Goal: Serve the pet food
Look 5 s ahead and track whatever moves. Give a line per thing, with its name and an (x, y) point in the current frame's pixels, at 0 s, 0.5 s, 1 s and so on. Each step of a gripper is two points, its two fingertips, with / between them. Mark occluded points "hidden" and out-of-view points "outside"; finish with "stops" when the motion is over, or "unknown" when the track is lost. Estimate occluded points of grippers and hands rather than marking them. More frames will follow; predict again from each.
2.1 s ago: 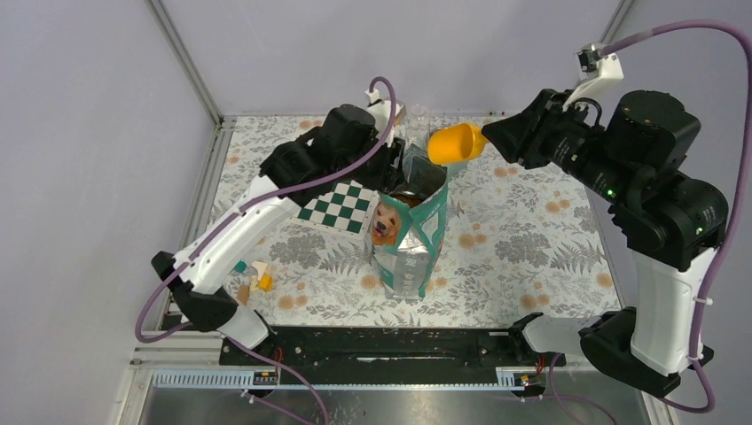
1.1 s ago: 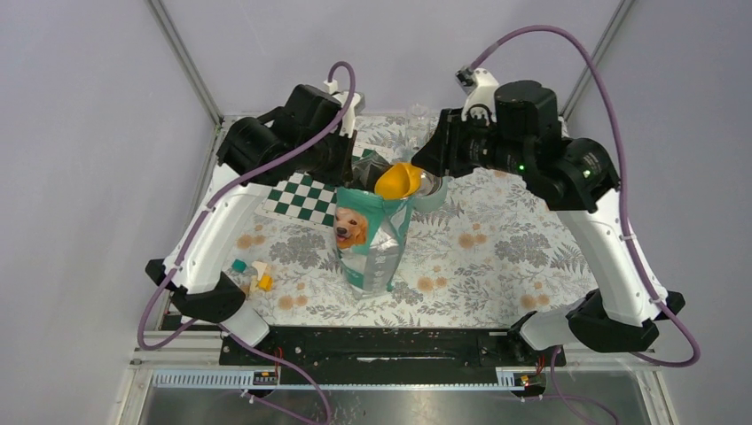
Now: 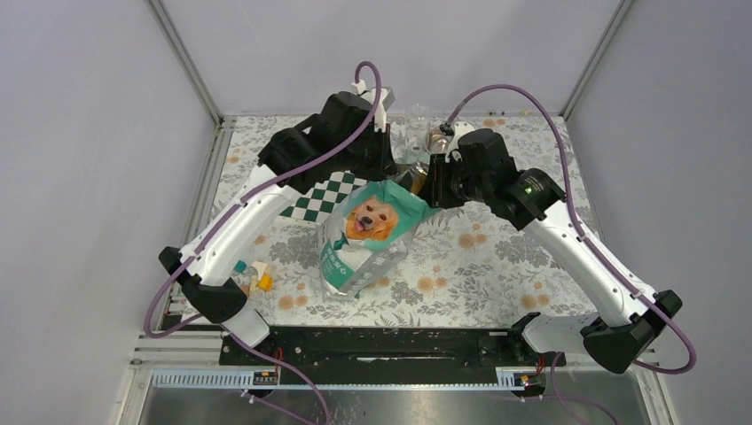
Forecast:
yellow plastic scoop: (405, 190) hidden (393, 207) (409, 188) (403, 177) (400, 164) (400, 156) (418, 149) (437, 142) (443, 162) (440, 174)
teal dog food bag: (370, 232) (367, 234) (357, 238) (349, 234) (345, 234) (343, 232) (341, 229) stops
robot's left gripper: (395, 170)/(396, 170) (403, 178)/(404, 178) (393, 179)/(393, 180) (372, 172)/(373, 172) (361, 174)/(362, 175) (345, 167)/(346, 167) (337, 166)/(338, 166) (332, 163)/(332, 163) stops
robot's right gripper: (419, 196)/(428, 195) (402, 206)/(409, 206) (413, 195)/(417, 197) (434, 176)/(438, 179) (439, 165)/(442, 169) (439, 154)/(440, 158) (442, 147)/(442, 152) (451, 134)/(450, 139) (471, 143)/(471, 149) (468, 160)/(470, 166) (459, 167)/(461, 173)

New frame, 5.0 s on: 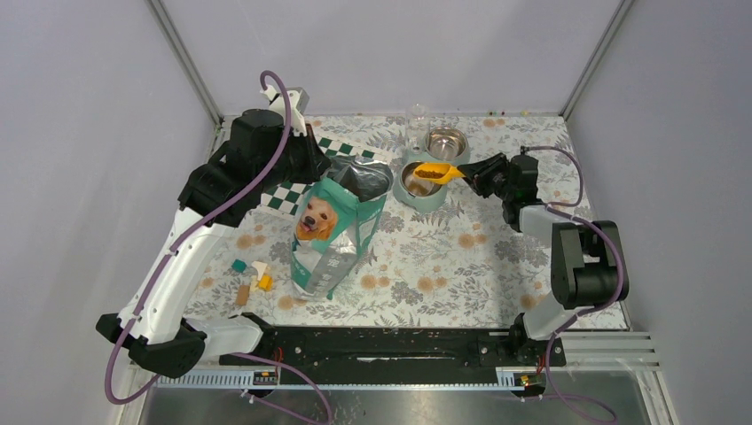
yellow plastic scoop: (439, 174) (428, 174) (433, 164) (450, 140) (445, 127) hidden hidden hidden (357, 190) (376, 172) (386, 168)
robot's left gripper: (329, 161)/(330, 161) (327, 160)/(328, 160) (326, 160)/(327, 160) (325, 160)/(326, 160) (330, 162)/(330, 162) (341, 162)/(341, 162) (345, 162)/(345, 162) (352, 162)/(353, 162) (354, 160)/(354, 160) (345, 160)/(346, 160) (333, 163)/(334, 163)
robot's right gripper: (459, 168)/(462, 173) (448, 162)/(452, 167) (438, 160)/(444, 163) (450, 136)/(458, 138) (463, 116)/(471, 117) (426, 139)/(431, 139) (372, 184)/(379, 182) (355, 197)/(361, 196) (372, 179)/(376, 182) (408, 154)/(411, 157) (420, 151)/(423, 155)

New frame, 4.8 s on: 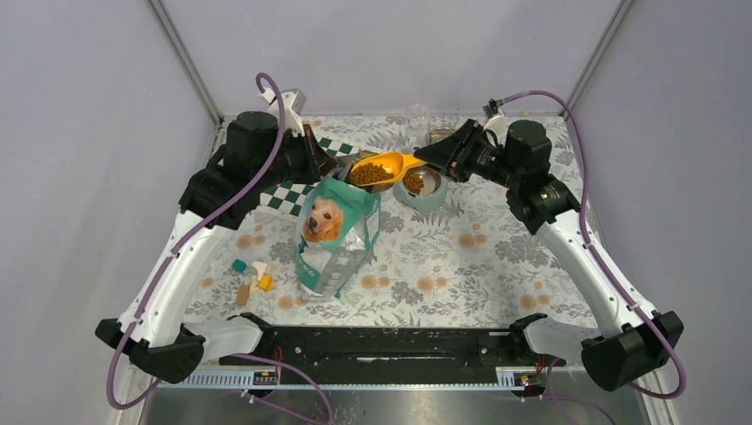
yellow plastic scoop: (384, 169) (389, 165) (388, 165) (384, 167) (385, 162) (421, 128) (484, 126) (480, 135) (473, 135) stops
robot's right gripper: (416, 153)/(419, 157) (422, 148)/(425, 150) (421, 148)/(425, 150) (421, 154)/(422, 158) (426, 153)/(426, 157) (446, 135)/(444, 140) (515, 132)/(513, 138) (512, 136)/(511, 142) (498, 130)/(500, 135) (483, 124)/(488, 129) (484, 124)/(491, 127)

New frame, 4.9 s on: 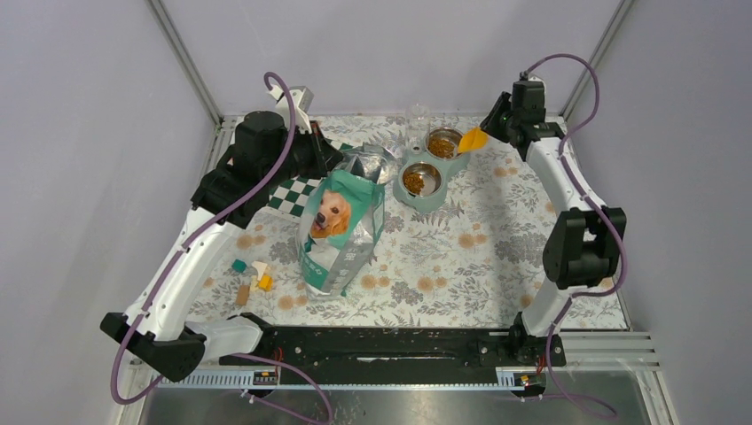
yellow plastic scoop: (474, 140) (468, 105) (413, 143) (375, 170) hidden hidden hidden hidden (358, 167) (364, 169) (364, 175)
robot's left gripper: (342, 154)/(342, 154) (333, 155)/(334, 155) (338, 157)/(338, 157) (341, 157)/(341, 157) (336, 157)/(336, 157) (330, 163)/(331, 163) stops
robot's right gripper: (483, 125)/(490, 128) (493, 98)/(500, 100) (425, 143)/(430, 143) (370, 167)/(377, 166) (349, 187)/(356, 185) (332, 195)/(339, 194) (330, 192)/(335, 193) (361, 171)/(366, 174) (394, 148)/(397, 152) (394, 154)/(397, 158) (386, 166)/(390, 168)

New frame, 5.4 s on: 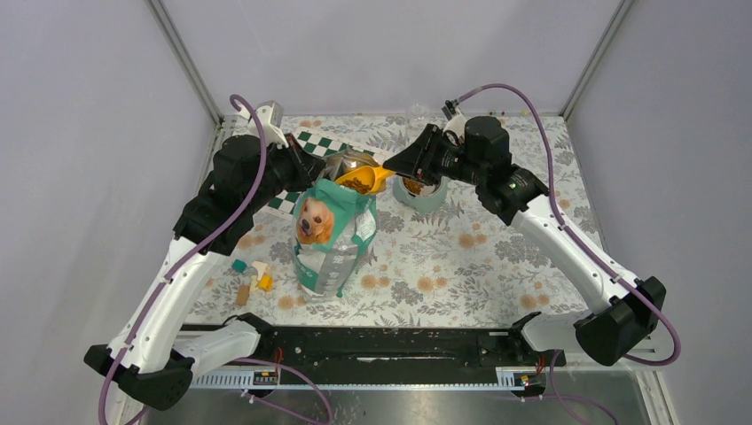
yellow plastic scoop: (364, 180) (362, 178) (366, 157) (376, 156) (412, 146) (437, 164) (450, 175) (453, 179) (457, 178) (454, 166) (426, 156)
robot's right gripper: (385, 164)/(390, 167) (386, 163)/(390, 168) (402, 145)/(403, 150) (413, 144)/(414, 149) (450, 140)/(449, 146) (479, 156)/(478, 162) (477, 180)/(477, 185) (481, 177)/(484, 182) (471, 172)/(475, 177) (478, 164)/(484, 167) (463, 142)/(466, 143)

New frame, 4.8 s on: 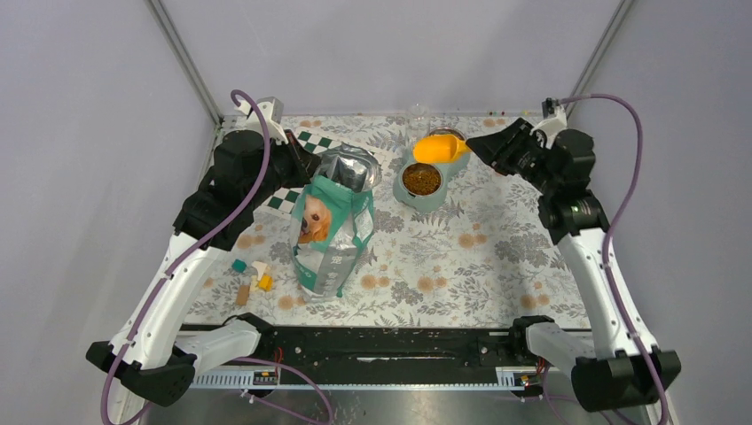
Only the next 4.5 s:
yellow plastic scoop: (441, 149) (395, 170) (360, 181) (348, 188) hidden (358, 190) (372, 178) (377, 174) (372, 167) (369, 166)
robot's left gripper: (320, 158)/(320, 158) (325, 160)/(326, 160) (332, 159)/(333, 159) (334, 163)/(335, 163) (338, 165)/(339, 165) (338, 162)/(339, 162) (332, 163)/(333, 163) (328, 165)/(328, 164) stops
robot's right gripper: (468, 141)/(473, 144) (429, 154)/(434, 154) (367, 172)/(374, 171) (344, 198)/(351, 197) (342, 199)/(347, 200) (374, 174)/(378, 178) (406, 162)/(409, 167) (409, 161)/(413, 163) (406, 154)/(410, 154) (407, 155)/(409, 158)

